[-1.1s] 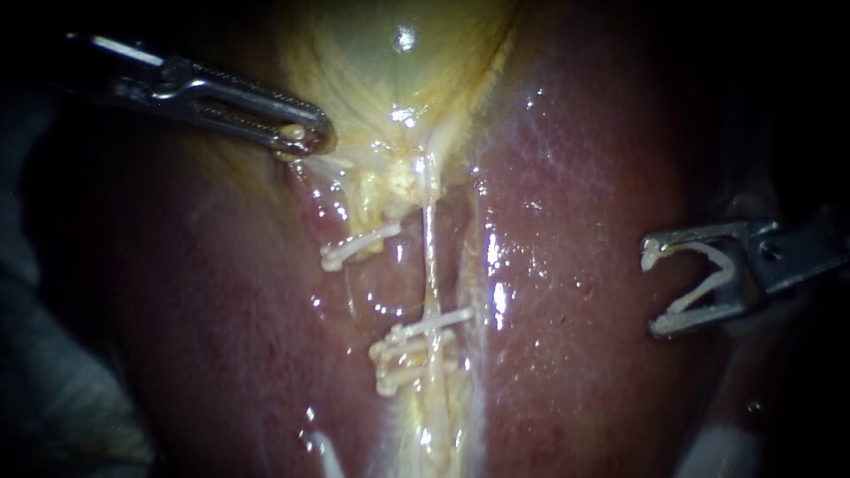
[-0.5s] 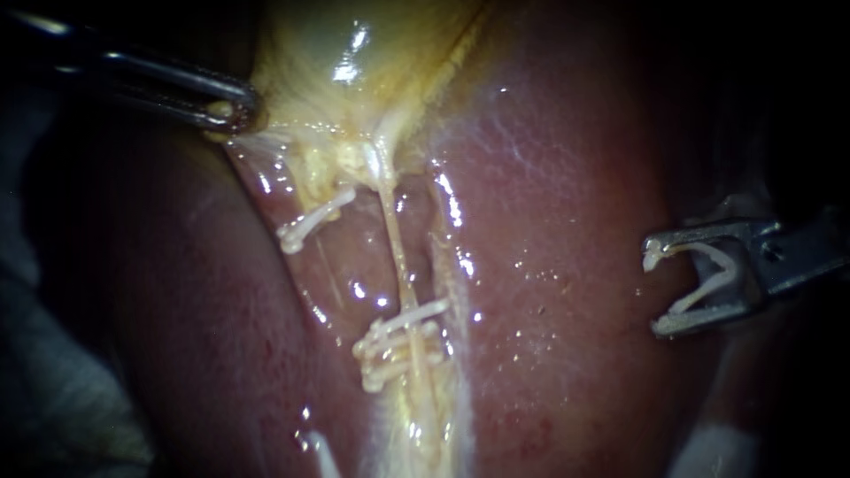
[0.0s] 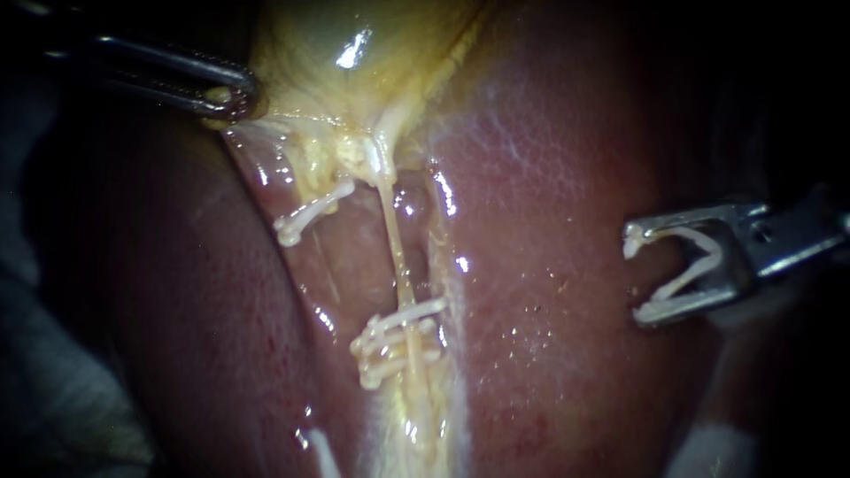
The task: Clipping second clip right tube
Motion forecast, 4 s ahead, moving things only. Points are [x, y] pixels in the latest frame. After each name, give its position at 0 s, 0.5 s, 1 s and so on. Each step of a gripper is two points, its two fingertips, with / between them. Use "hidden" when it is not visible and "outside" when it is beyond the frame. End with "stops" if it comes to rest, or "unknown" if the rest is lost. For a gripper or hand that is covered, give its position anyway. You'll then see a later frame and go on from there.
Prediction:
white surgical clip: [676, 267] [604, 270] [531, 272] [486, 263] [455, 274] [421, 304] [401, 322] [398, 319] [394, 315]
yellow-green gallbladder: [363, 61] [366, 63] [370, 66] [372, 66] stops
left gripper: [256, 88]/[248, 113] [264, 91]/[255, 116] [272, 94]/[262, 120] [277, 98]/[266, 124] [279, 100]/[268, 127] [281, 102]/[271, 127] [284, 103]/[273, 128] stops
right gripper: [626, 230]/[635, 317] [555, 236]/[558, 318] [485, 243]/[482, 318] [443, 238]/[436, 303] [413, 254]/[408, 312] [377, 287]/[378, 346] [356, 309]/[359, 364] [352, 317]/[353, 353] [345, 321]/[347, 340]

